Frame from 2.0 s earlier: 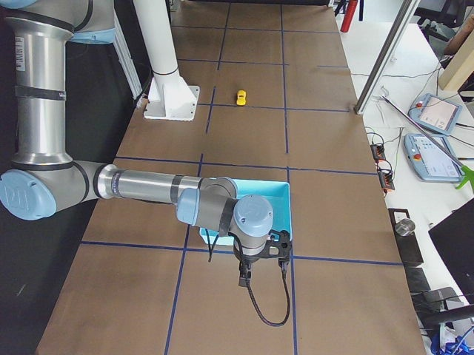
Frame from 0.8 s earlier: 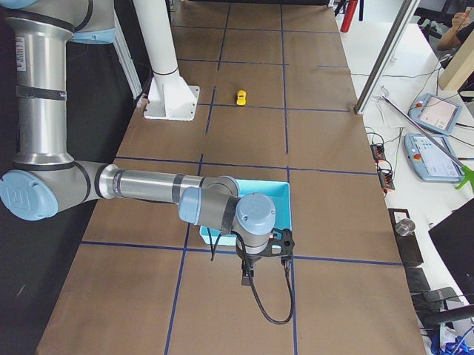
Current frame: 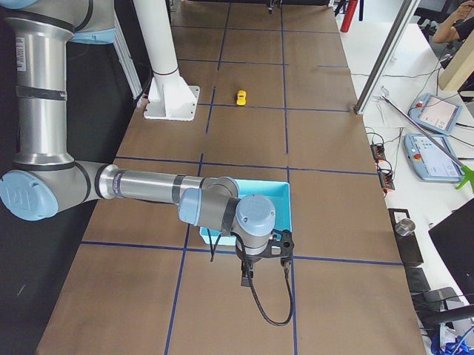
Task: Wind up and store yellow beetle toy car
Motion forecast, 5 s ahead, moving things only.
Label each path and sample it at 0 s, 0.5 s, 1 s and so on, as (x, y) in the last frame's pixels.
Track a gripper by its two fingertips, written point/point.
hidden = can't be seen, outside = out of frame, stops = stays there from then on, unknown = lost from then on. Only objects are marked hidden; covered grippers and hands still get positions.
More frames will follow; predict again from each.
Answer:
robot's left gripper: (280, 15)/(273, 20) (282, 35)/(270, 38) (268, 61)/(253, 61) (261, 84)/(244, 83) (257, 97)/(239, 97) (255, 99)/(238, 98) (253, 99)/(237, 99) (252, 101)/(237, 101) (250, 104)/(235, 103) (249, 106)/(234, 105) (248, 108)/(240, 107)

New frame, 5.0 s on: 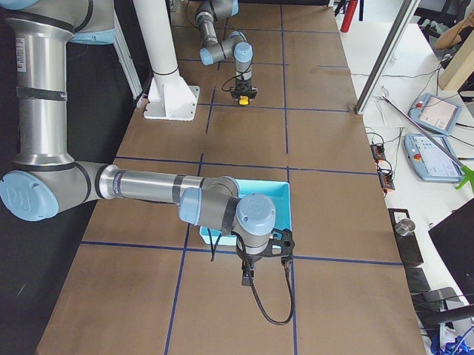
yellow beetle toy car: (244, 98) (254, 99) (261, 102) (261, 104) (261, 106) (261, 105) (261, 104) (261, 103) (259, 99) (258, 96) (257, 94)
robot's left gripper: (249, 108)/(240, 107) (262, 106)/(253, 106) (267, 111)/(258, 111) (266, 115)/(257, 115) (266, 117)/(257, 117) (266, 117)/(257, 117) (267, 115)/(258, 115) (266, 113)/(257, 112) (264, 109)/(255, 109) (263, 107)/(255, 106) (264, 104)/(255, 103)

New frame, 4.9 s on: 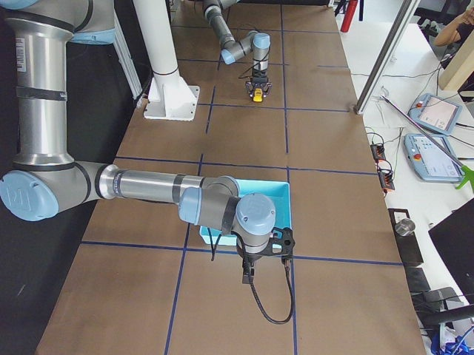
yellow beetle toy car: (258, 95) (257, 91) (254, 108) (251, 136) (248, 163) (247, 169) (246, 175) (246, 178) hidden hidden hidden
robot's left gripper: (264, 105)/(255, 104) (262, 101)/(254, 101) (262, 101)/(253, 100) (266, 99)/(251, 98) (265, 99)/(250, 99) (264, 99)/(250, 98) (264, 97)/(250, 96) (268, 86)/(254, 87) (282, 73)/(268, 76) (288, 54)/(275, 58) (283, 30)/(273, 35)
robot's right gripper: (250, 246)/(248, 275) (250, 245)/(248, 275) (250, 245)/(248, 274) (251, 244)/(248, 274) (251, 244)/(248, 273) (251, 244)/(248, 273) (249, 244)/(247, 273) (244, 241)/(242, 270) (241, 232)/(241, 261) (248, 202)/(257, 224) (256, 157)/(273, 170)

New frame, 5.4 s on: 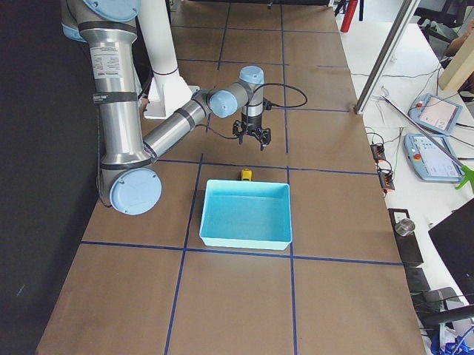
yellow beetle toy car: (246, 178) (246, 178) (246, 178) (246, 178) (246, 178) (247, 177) (247, 176) (247, 179) (244, 191) (240, 203) (239, 213)
robot's left gripper: (278, 12)/(272, 18) outside/(271, 4) outside/(271, 3) stops
robot's right gripper: (242, 145)/(261, 151) (234, 158)/(254, 160) (234, 170)/(253, 171) (232, 174)/(252, 175) (232, 176)/(252, 177) (234, 177)/(253, 178) (240, 178)/(250, 179) (243, 166)/(253, 166) (235, 172)/(246, 172) (230, 199)/(242, 199) (236, 219)/(247, 219)

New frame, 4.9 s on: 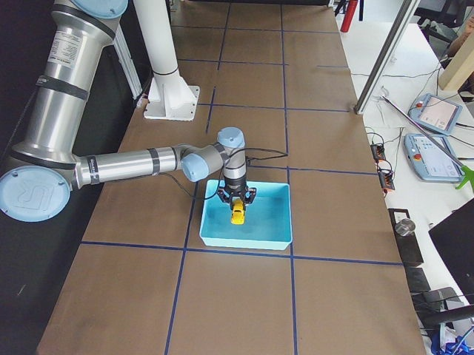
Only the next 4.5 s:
yellow beetle toy car: (238, 212) (241, 216) (244, 220) (244, 220) hidden hidden hidden hidden hidden hidden
robot's right gripper: (235, 216)/(246, 216) (239, 218)/(249, 219) (237, 215)/(249, 216) (228, 206)/(250, 209) (228, 213)/(249, 226) (223, 222)/(234, 246) (228, 224)/(221, 250) (235, 231)/(228, 257) stops

